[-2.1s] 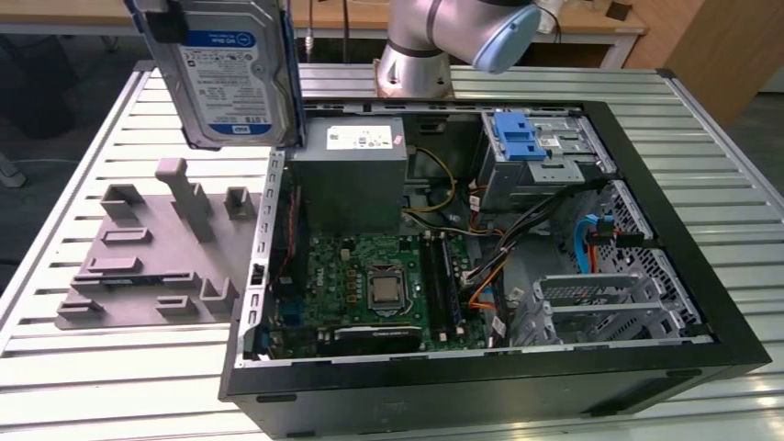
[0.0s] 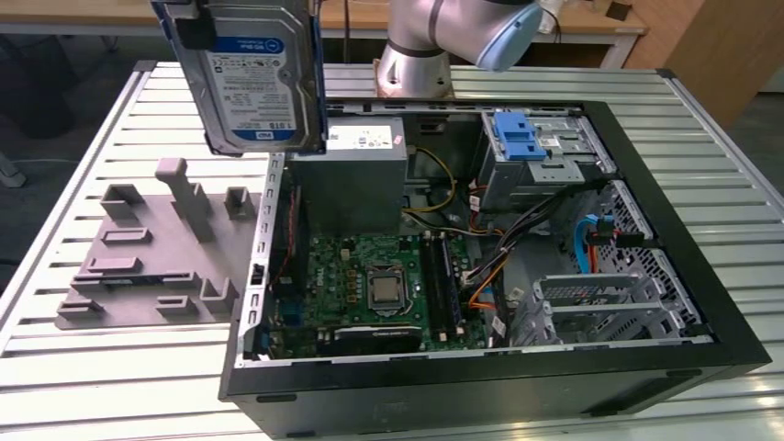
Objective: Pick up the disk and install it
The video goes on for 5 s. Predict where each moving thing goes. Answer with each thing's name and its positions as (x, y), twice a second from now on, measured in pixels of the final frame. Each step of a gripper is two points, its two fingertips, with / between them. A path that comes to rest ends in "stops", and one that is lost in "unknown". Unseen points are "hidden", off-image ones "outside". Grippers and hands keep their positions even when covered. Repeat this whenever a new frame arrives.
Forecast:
hard disk in blue caddy: (250, 74) (256, 76) (260, 78) (262, 78) (262, 78) (269, 78) (283, 78) (289, 78) (295, 79) (301, 80) (306, 80)
black Robotiq gripper: (200, 48)/(206, 42) (207, 50)/(213, 44) (212, 51)/(218, 45) (214, 51)/(220, 45) (214, 51)/(220, 45) (222, 52)/(227, 46) (236, 53)/(241, 47) (243, 53)/(247, 47) (249, 53)/(254, 47) (256, 53)/(261, 47) (261, 53)/(266, 47)

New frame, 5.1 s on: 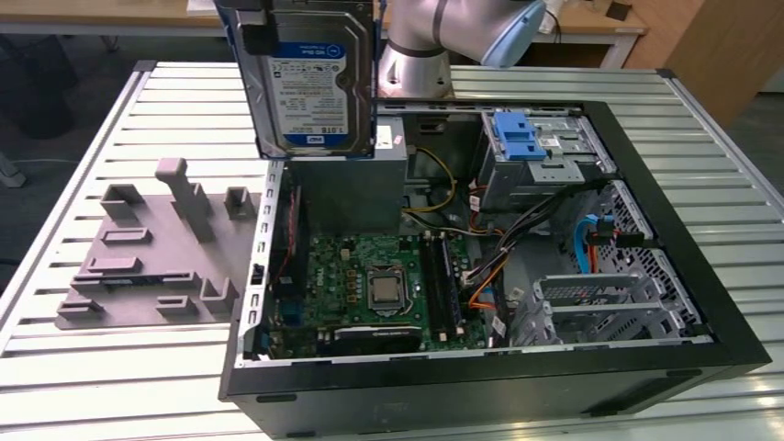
hard disk in blue caddy: (307, 80) (315, 80) (323, 80) (328, 80) (333, 80) (337, 80) (341, 80) (343, 81) (347, 84) (373, 86) (396, 86)
black Robotiq gripper: (262, 53)/(267, 47) (270, 53)/(275, 47) (279, 54)/(282, 48) (284, 54)/(288, 48) (289, 54)/(293, 48) (293, 54)/(297, 48) (298, 54)/(302, 48) (300, 56)/(303, 50) (305, 59)/(308, 53) (333, 62)/(335, 55) (360, 62)/(361, 56)

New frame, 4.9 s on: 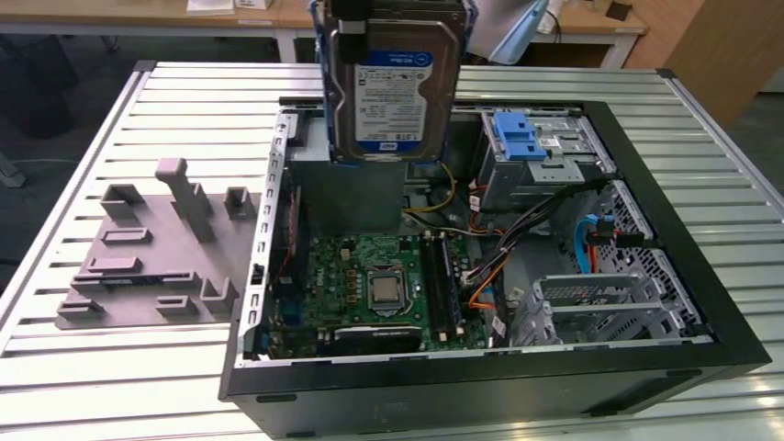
hard disk in blue caddy: (391, 86) (407, 86) (416, 87) (418, 88) (418, 88) (418, 88) (419, 90) (423, 94) (427, 98) (430, 103) (436, 109)
black Robotiq gripper: (353, 62)/(354, 56) (372, 63)/(373, 57) (382, 64)/(382, 58) (383, 65)/(383, 59) (383, 65)/(383, 59) (383, 65)/(383, 59) (385, 67)/(385, 61) (388, 71)/(388, 65) (391, 76)/(391, 69) (395, 81)/(395, 73) (401, 87)/(400, 79)

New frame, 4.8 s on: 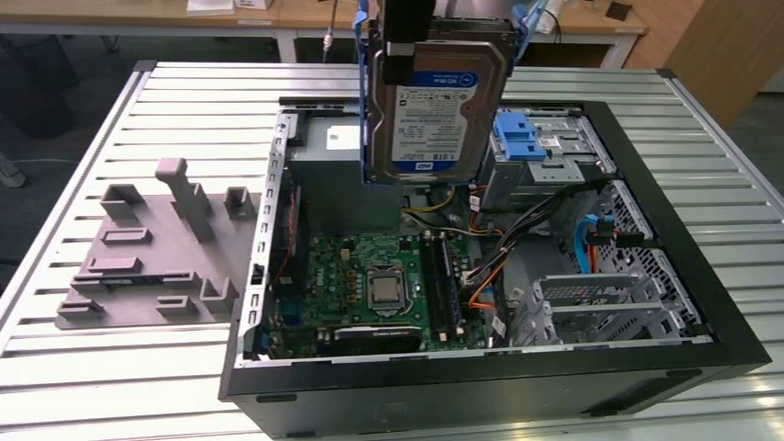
hard disk in blue caddy: (432, 105) (441, 114) (450, 122) (459, 131) (470, 145) (483, 155) (493, 168) (504, 185) (519, 197) (529, 204) (530, 207)
black Robotiq gripper: (397, 83)/(397, 76) (406, 92)/(406, 85) (415, 102)/(414, 93) (425, 112)/(423, 103) (436, 126)/(434, 118) (450, 138)/(447, 129) (460, 153)/(457, 144) (470, 174)/(466, 163) (484, 187)/(481, 176) (494, 196)/(491, 185) (496, 198)/(492, 187)

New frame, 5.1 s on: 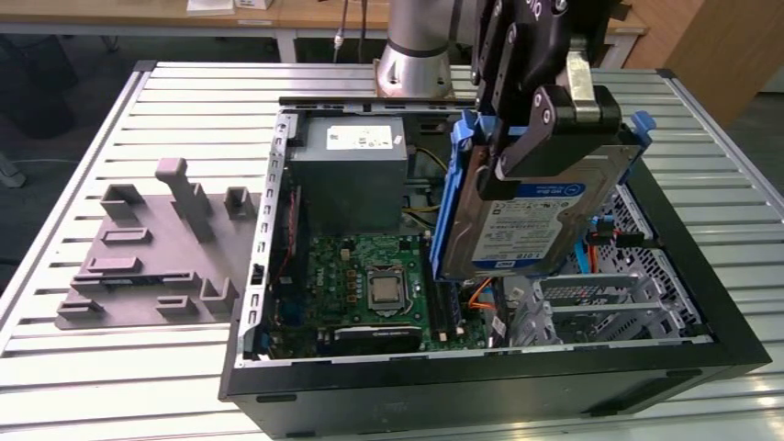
hard disk in blue caddy: (530, 207) (530, 207) (540, 208) (550, 210) (555, 217) (571, 219) (583, 222) (594, 225) (613, 228) (621, 228) (630, 228)
black Robotiq gripper: (496, 198)/(492, 187) (496, 198)/(492, 187) (507, 200)/(502, 189) (518, 203)/(513, 192) (523, 211)/(518, 200) (541, 214)/(535, 203) (555, 218)/(548, 206) (567, 222)/(560, 209) (587, 224)/(580, 212) (597, 225)/(589, 213) (608, 226)/(599, 214)

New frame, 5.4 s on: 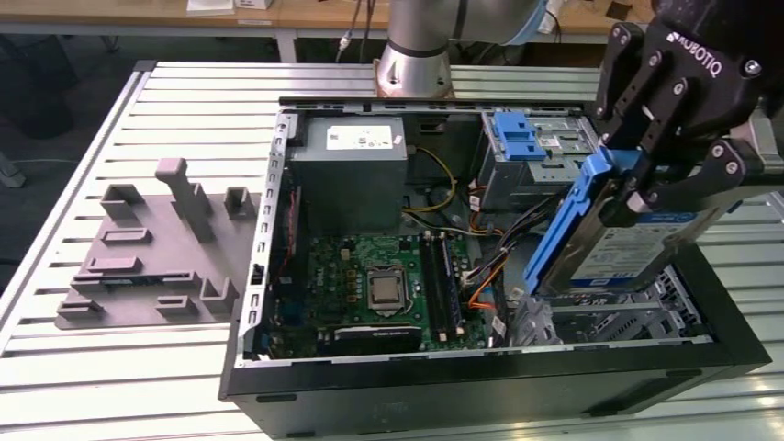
hard disk in blue caddy: (638, 229) (647, 230) (653, 232) (654, 233) (655, 234) (656, 235) (656, 237) (654, 240) (651, 243) (649, 246) (646, 249)
black Robotiq gripper: (616, 227)/(608, 214) (628, 228)/(619, 216) (636, 229)/(626, 217) (638, 231)/(628, 218) (639, 232)/(629, 220) (641, 233)/(631, 221) (641, 234)/(632, 222) (639, 237)/(630, 225) (637, 239)/(628, 227) (634, 242)/(625, 230) (632, 245)/(623, 233)

